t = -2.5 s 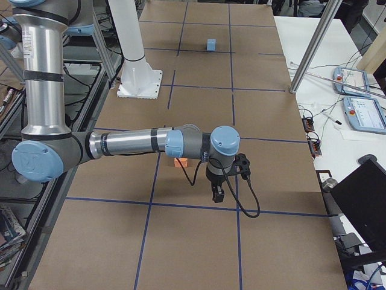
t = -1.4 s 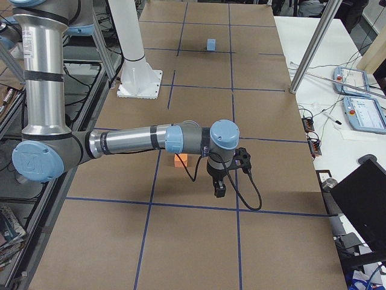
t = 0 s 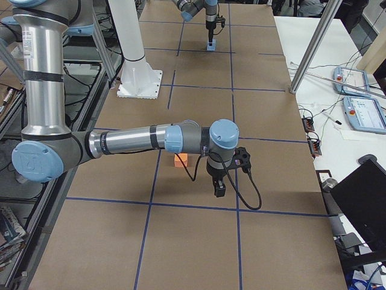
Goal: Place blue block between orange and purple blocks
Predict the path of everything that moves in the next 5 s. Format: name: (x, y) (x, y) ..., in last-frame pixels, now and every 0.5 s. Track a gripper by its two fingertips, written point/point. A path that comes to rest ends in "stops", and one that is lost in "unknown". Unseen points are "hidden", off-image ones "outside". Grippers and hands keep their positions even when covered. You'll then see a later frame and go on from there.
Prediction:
light blue block: (211, 45) (215, 47) (219, 50) (216, 60) (213, 70) (211, 80) stops
left gripper: (210, 46)/(210, 43) (214, 49)/(214, 46) (217, 52)/(217, 49) (216, 59)/(216, 57) (214, 67)/(214, 65) (213, 75)/(213, 74) (224, 48)/(224, 46) outside outside outside outside
right gripper: (220, 197)/(220, 193) (220, 197)/(219, 193) (220, 197)/(219, 193) (220, 195)/(220, 191) (221, 192)/(220, 189) (221, 190)/(221, 186) (228, 149)/(228, 146) (224, 114)/(224, 111) (217, 85)/(217, 81) (214, 84)/(214, 80) (211, 83)/(211, 79)

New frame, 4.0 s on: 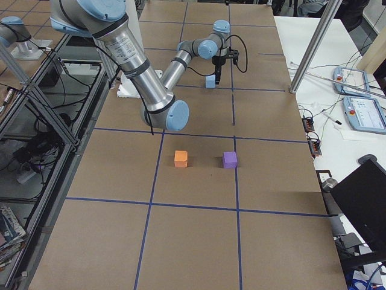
light blue block: (210, 81) (210, 81) (210, 81) (210, 81) (211, 81) (214, 80) (215, 89) (212, 116) (208, 142) (206, 157) (205, 161)
right gripper: (217, 85)/(218, 82) (214, 84)/(215, 80) (211, 83)/(211, 79) (210, 83)/(210, 79) (211, 83)/(211, 79) (214, 82)/(214, 78) (215, 91)/(215, 87) (212, 119)/(212, 114) (209, 146)/(209, 140) (207, 161)/(207, 154) (206, 164)/(206, 157)

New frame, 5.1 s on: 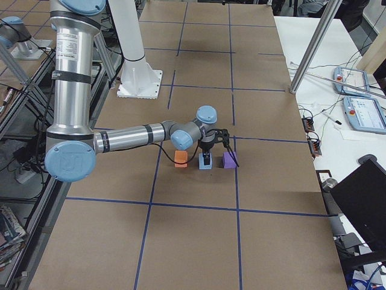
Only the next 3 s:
right gripper: (206, 164)/(206, 158) (205, 181)/(204, 175) (203, 196)/(203, 193) (201, 199)/(200, 196) stops

